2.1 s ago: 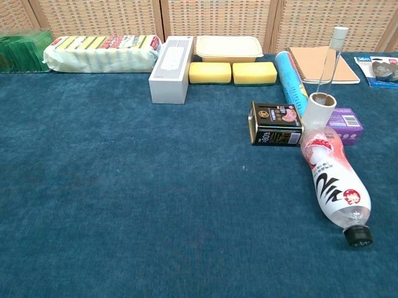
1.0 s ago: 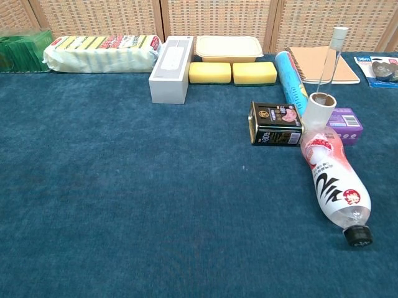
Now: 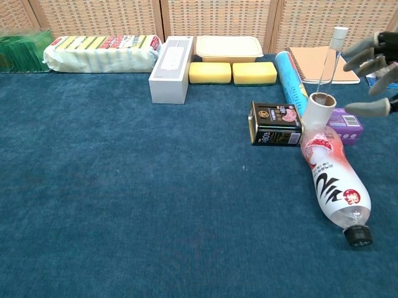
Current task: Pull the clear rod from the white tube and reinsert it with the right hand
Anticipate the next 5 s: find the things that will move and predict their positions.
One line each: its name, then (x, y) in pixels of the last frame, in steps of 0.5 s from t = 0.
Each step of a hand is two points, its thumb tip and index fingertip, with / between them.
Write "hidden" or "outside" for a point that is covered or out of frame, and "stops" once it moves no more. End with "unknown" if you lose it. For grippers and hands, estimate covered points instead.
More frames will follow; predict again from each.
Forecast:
clear glass rod with white cap: (327, 76) (330, 76) (330, 75) (329, 75) (328, 75) (323, 76) (321, 77) stops
right robot hand: (345, 108)/(343, 55) (340, 92)/(341, 45) (342, 85)/(345, 45) (356, 81)/(361, 30) (340, 89)/(345, 43) (322, 95)/(327, 53) (308, 96)/(313, 59) (301, 94)/(304, 63) (302, 91)/(302, 63) (304, 82)/(304, 58) (310, 88)/(312, 69)

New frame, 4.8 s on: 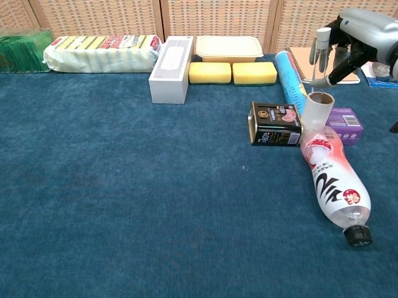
clear glass rod with white cap: (319, 77) (319, 77) (318, 78) (323, 78) (323, 78) (322, 71) (322, 61) (324, 48) (329, 36) (333, 30) (338, 31)
right robot hand: (310, 83)/(311, 63) (310, 95)/(315, 76) (305, 88)/(314, 73) (308, 86)/(319, 72) (307, 86)/(319, 71) (307, 79)/(319, 65) (307, 68)/(320, 54) (308, 52)/(323, 36) (311, 36)/(329, 19) (314, 25)/(334, 7) (318, 24)/(341, 6)

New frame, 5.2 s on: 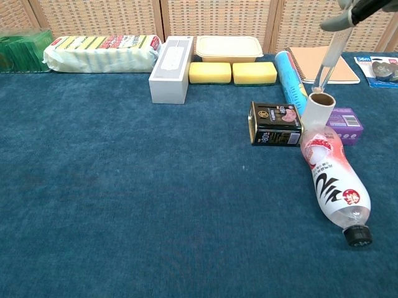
clear glass rod with white cap: (341, 33) (366, 51) (389, 43) (388, 38) (380, 39) (376, 52) (363, 52) (330, 36) (314, 26) (319, 22) (329, 24)
right robot hand: (320, 26)/(344, 8) (345, 38)/(370, 18) (370, 24)/(395, 5) (371, 14)/(396, 0) (357, 18)/(385, 3) (348, 39)/(377, 19) (335, 43)/(362, 23) (303, 28)/(327, 10) (289, 17)/(311, 3) (296, 13)/(317, 0) (307, 15)/(327, 0)

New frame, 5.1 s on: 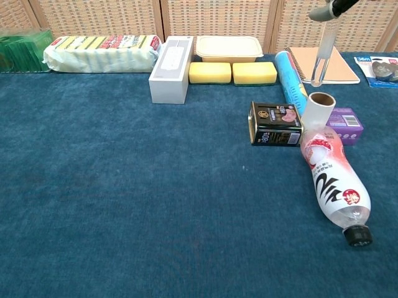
clear glass rod with white cap: (331, 24) (343, 30) (353, 33) (352, 39) (349, 44) (342, 52) (333, 62) (324, 71) (317, 79) (317, 78) (321, 74)
right robot hand: (309, 16)/(330, 0) (322, 22)/(341, 9) (330, 24)/(351, 11) (329, 30)/(350, 18) (326, 35)/(346, 24) (320, 44)/(339, 33) (312, 55)/(328, 46) (303, 69)/(317, 59) (296, 80)/(309, 70) (297, 79)/(308, 68) (302, 74)/(308, 62)

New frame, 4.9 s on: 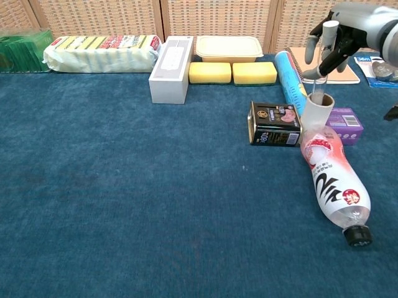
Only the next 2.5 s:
clear glass rod with white cap: (321, 74) (323, 73) (321, 81) (317, 83) stops
right robot hand: (301, 74)/(308, 63) (305, 74)/(308, 61) (311, 85)/(306, 56) (318, 82)/(307, 41) (339, 57)/(325, 17) (367, 9)/(358, 0)

